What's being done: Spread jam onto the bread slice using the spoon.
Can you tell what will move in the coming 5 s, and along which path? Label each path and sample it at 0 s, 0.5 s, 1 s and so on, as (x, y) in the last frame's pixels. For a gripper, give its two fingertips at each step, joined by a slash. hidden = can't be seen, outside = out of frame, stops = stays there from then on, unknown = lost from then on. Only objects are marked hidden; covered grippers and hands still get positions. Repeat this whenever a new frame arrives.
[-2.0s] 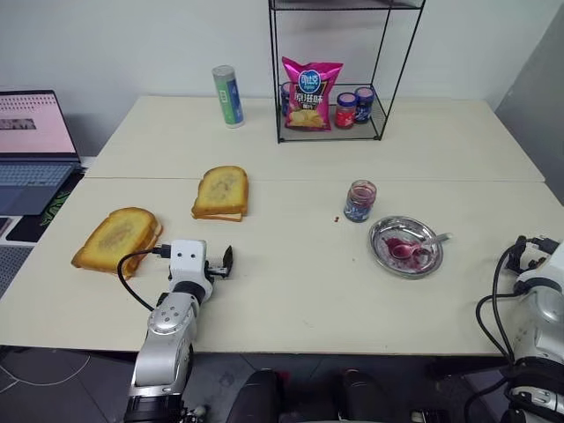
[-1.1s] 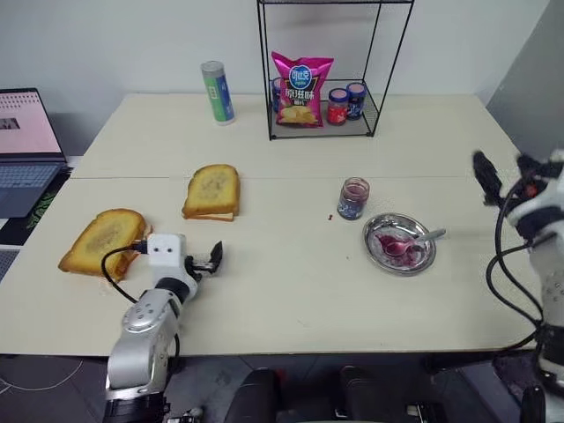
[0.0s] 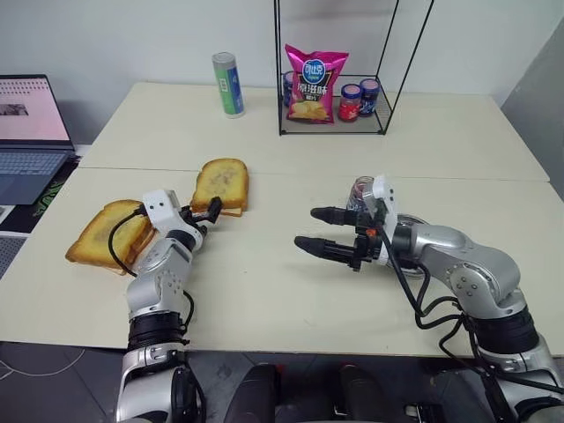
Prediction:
toasted bread slice: (221, 184) (225, 183) (224, 182) (220, 185) (217, 191) (213, 196) (218, 194) (219, 194) (229, 198) (256, 209) (284, 220)
left gripper: (218, 197)/(176, 203) (207, 197)/(196, 202) (200, 193)/(196, 198) (194, 193)/(190, 198) (192, 201)/(188, 206) (188, 215)/(185, 220) (222, 222)/(219, 231) (229, 203)/(226, 212) (231, 202)/(228, 210) (249, 215)/(246, 221) (268, 228)/(264, 233)
right gripper: (294, 240)/(310, 211) (298, 233)/(316, 207) (298, 231)/(317, 206) (302, 232)/(321, 207) (306, 235)/(324, 209) (309, 237)/(327, 211) (309, 236)/(327, 209) (309, 231)/(328, 205) (313, 229)/(332, 203) (320, 235)/(338, 208) (328, 241)/(343, 212)

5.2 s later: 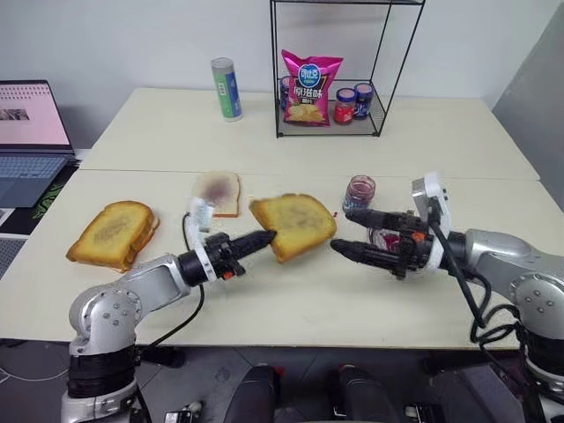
toasted bread slice: (294, 225) (303, 251) (300, 249) (301, 249) (300, 249) (297, 249) stops
left gripper: (276, 233)/(271, 237) (280, 255)/(274, 255) (275, 254)/(267, 248) (273, 259)/(259, 237) (302, 260)/(290, 219) (333, 253)/(322, 209) (331, 251)/(318, 207) (330, 243)/(316, 201) stops
right gripper: (330, 243)/(345, 214) (336, 260)/(352, 233) (337, 261)/(355, 237) (378, 247)/(389, 232) (432, 233)/(431, 224) (441, 225)/(440, 215) (427, 219)/(425, 209) stops

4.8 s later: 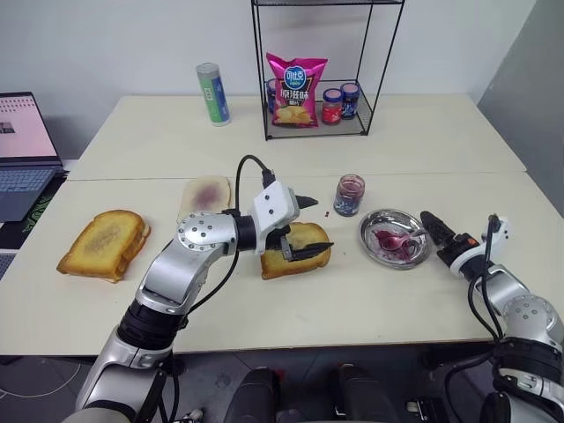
metal spoon: (407, 237) (407, 237) (407, 237) (408, 235) (406, 232) (414, 249) (413, 234) (403, 167) (375, 148) (364, 144) (360, 159)
round metal plate: (395, 239) (395, 239) (395, 239) (395, 236) (395, 234) (404, 246) stops
left gripper: (334, 243)/(318, 202) (334, 242)/(318, 201) (334, 241)/(317, 200) (334, 239)/(318, 198) (334, 237)/(318, 196) (333, 242)/(316, 202) (330, 237)/(313, 197) (325, 223)/(306, 185) (322, 211)/(298, 177) stops
right gripper: (425, 222)/(422, 212) (426, 223)/(424, 213) (426, 220)/(423, 212) (426, 218)/(424, 210) (426, 215)/(426, 208) (423, 226)/(423, 219) (420, 208)/(420, 202) (408, 137)/(409, 132) (377, 118)/(379, 113) (366, 114)/(367, 109) (361, 133)/(363, 129)

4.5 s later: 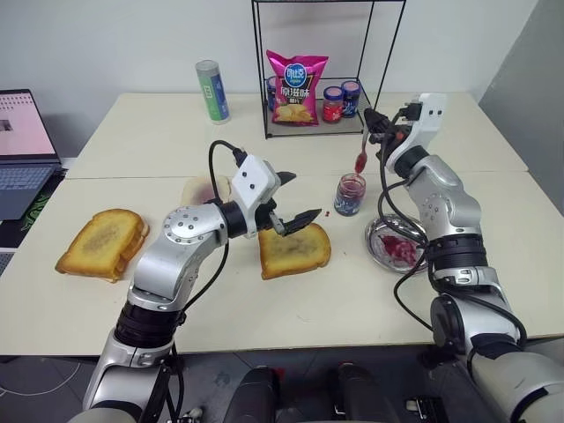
metal spoon: (364, 144) (360, 159) (355, 173) (353, 183) (357, 183) (359, 181) (362, 175) (367, 170) (360, 162) (331, 157) (312, 179)
left gripper: (322, 210)/(296, 175) (321, 209)/(295, 175) (320, 208)/(294, 175) (320, 207)/(293, 174) (320, 207)/(293, 174) (320, 207)/(293, 174) (319, 208)/(293, 175) (320, 208)/(294, 175) (307, 216)/(282, 184) (276, 237)/(250, 209) (265, 256)/(238, 228)
right gripper: (366, 114)/(367, 109) (361, 133)/(363, 129) (357, 152)/(358, 148) (355, 165)/(357, 160) (366, 165)/(368, 160) (370, 163)/(373, 158) (375, 159)/(378, 153) (387, 152)/(389, 146) (383, 142)/(385, 137) (356, 132)/(358, 126) (326, 151)/(328, 146)

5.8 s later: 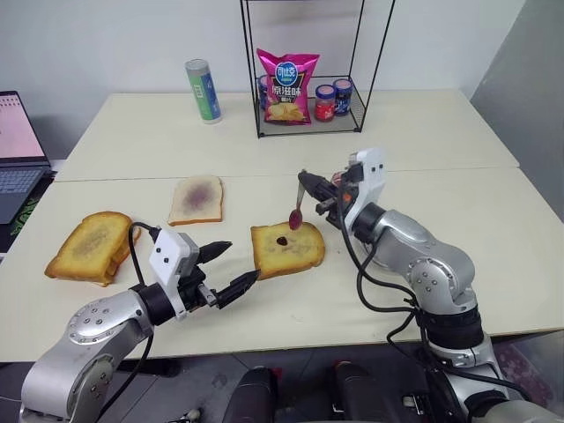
metal spoon: (299, 203) (295, 212) (298, 225) (304, 220) (301, 217) (311, 226) (339, 208) (386, 200) (409, 224) (410, 230) (408, 230)
left gripper: (260, 271)/(232, 243) (258, 270)/(230, 243) (257, 270)/(230, 242) (258, 268)/(231, 240) (258, 266)/(230, 238) (260, 266)/(232, 238) (272, 263)/(249, 229) (309, 267)/(300, 223) (339, 274)/(337, 229) (344, 269)/(340, 225) (318, 252)/(310, 211)
right gripper: (299, 177)/(301, 173) (304, 188)/(306, 183) (312, 203)/(314, 198) (321, 198)/(322, 193) (317, 194)/(318, 189) (326, 203)/(327, 198) (357, 186)/(359, 180) (410, 180)/(412, 174) (432, 207)/(435, 201) (437, 216)/(439, 207) (456, 204)/(456, 194)

